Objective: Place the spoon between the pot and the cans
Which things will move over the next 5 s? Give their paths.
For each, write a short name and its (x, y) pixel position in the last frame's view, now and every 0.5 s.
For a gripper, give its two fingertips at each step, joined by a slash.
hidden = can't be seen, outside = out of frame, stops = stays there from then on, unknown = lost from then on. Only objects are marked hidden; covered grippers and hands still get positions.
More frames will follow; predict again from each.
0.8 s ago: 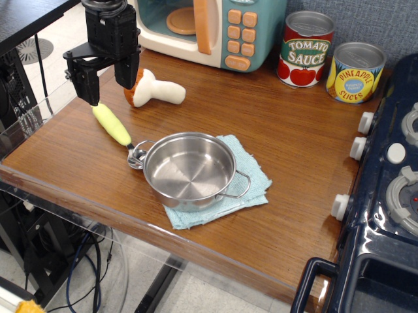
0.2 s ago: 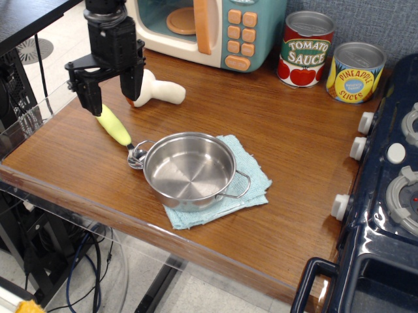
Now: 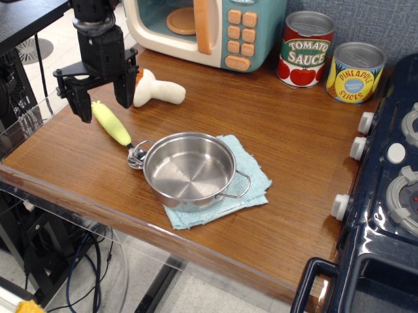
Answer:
green-handled spoon: (120, 136) (120, 136) (113, 139) (93, 146) (74, 154) (68, 128) (122, 83) (213, 93) (277, 113) (285, 127) (285, 127)
black robot gripper: (86, 122)/(125, 108) (89, 135)/(129, 123) (85, 144)/(122, 134) (70, 148)/(99, 139) (55, 152)/(76, 145) (43, 127)/(68, 119) (93, 82)/(116, 72) (187, 91)/(209, 82) (254, 112)/(274, 104) (264, 128)/(288, 120) (261, 132)/(291, 119)

